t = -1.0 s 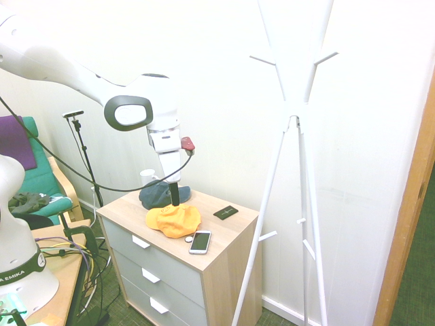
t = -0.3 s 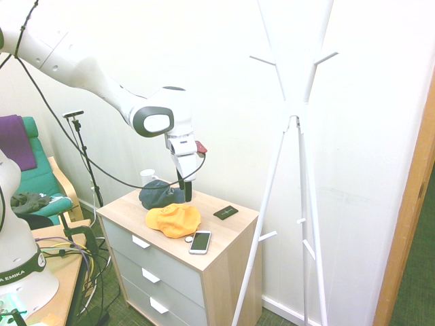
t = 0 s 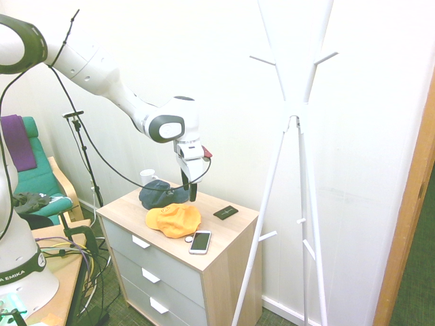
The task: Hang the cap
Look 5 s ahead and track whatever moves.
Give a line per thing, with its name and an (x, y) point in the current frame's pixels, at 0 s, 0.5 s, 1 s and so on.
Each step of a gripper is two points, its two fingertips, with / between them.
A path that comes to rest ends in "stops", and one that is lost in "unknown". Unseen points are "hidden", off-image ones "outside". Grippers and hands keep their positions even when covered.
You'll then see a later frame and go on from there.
yellow baseball cap: (174, 220) (174, 220) (174, 220) (176, 221) (177, 223) (181, 223) (199, 206) (213, 178) (224, 141) (228, 103) (232, 65)
gripper: (192, 199)/(186, 188) (186, 206)/(180, 196) (189, 212)/(181, 203) (187, 215)/(181, 208) (188, 215)/(185, 212) (191, 211)/(190, 210) (196, 190)/(194, 190) (209, 158)/(208, 159) (220, 116)/(219, 119) (221, 76)/(220, 80) (229, 32)/(228, 37)

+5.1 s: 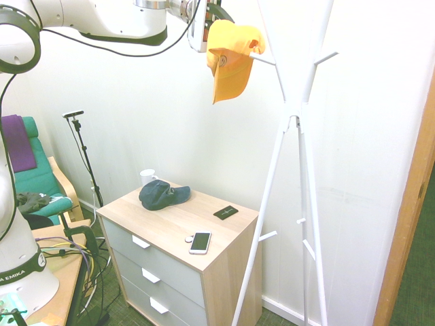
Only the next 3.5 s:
yellow baseball cap: (233, 58) (239, 62) (244, 79) (246, 85) (247, 91) (248, 95) (251, 100) (262, 109)
gripper: (230, 26)/(229, 30) (233, 22)/(232, 27) (242, 51)/(241, 56) (243, 53)/(242, 58) (243, 48)/(240, 63) (245, 42)/(238, 70) (245, 43)/(238, 73) (237, 59)/(227, 76)

